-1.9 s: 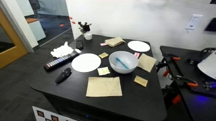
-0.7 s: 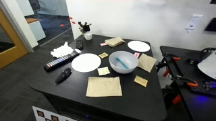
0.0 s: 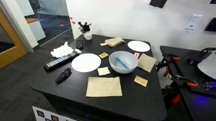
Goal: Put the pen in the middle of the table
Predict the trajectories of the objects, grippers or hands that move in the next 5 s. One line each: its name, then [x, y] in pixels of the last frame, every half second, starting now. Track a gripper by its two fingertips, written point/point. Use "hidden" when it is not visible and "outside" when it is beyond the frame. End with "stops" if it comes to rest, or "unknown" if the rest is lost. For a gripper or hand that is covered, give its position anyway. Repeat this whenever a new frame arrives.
gripper: [158, 8]/[152, 6] [144, 29]/[134, 30] [137, 41]/[126, 44] [133, 50]/[122, 54] [129, 56]/[118, 61] [127, 57]/[116, 62] [126, 58]/[115, 63] [126, 59]/[115, 64] [126, 56]/[114, 60] [127, 55]/[116, 59] [128, 57]/[118, 61]

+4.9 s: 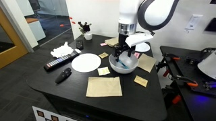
blue pen: [122, 63] [122, 63] [122, 62] [121, 60] [120, 57] [121, 43] [122, 30] [121, 28] [118, 28] [114, 32] [111, 37]
gripper: [128, 57]/[117, 61] [128, 58]/[118, 63] [124, 62]/[119, 64] [121, 63]/[120, 64] [117, 56]/[116, 56] [118, 43]/[117, 43] [119, 28]/[118, 29] [119, 29]/[118, 29] [115, 27]/[114, 28] [110, 31]/[109, 31] [108, 37]/[108, 37]

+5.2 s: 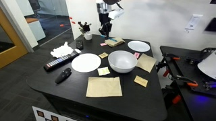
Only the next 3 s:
blue pen: [109, 38] [106, 42] [105, 45] [104, 48] [104, 51] stops
gripper: [107, 39]/[107, 39] [104, 42]/[103, 43] [104, 45]/[103, 45] [105, 46]/[103, 48] [104, 38]/[98, 42] [106, 26]/[98, 29] [113, 18]/[105, 21]

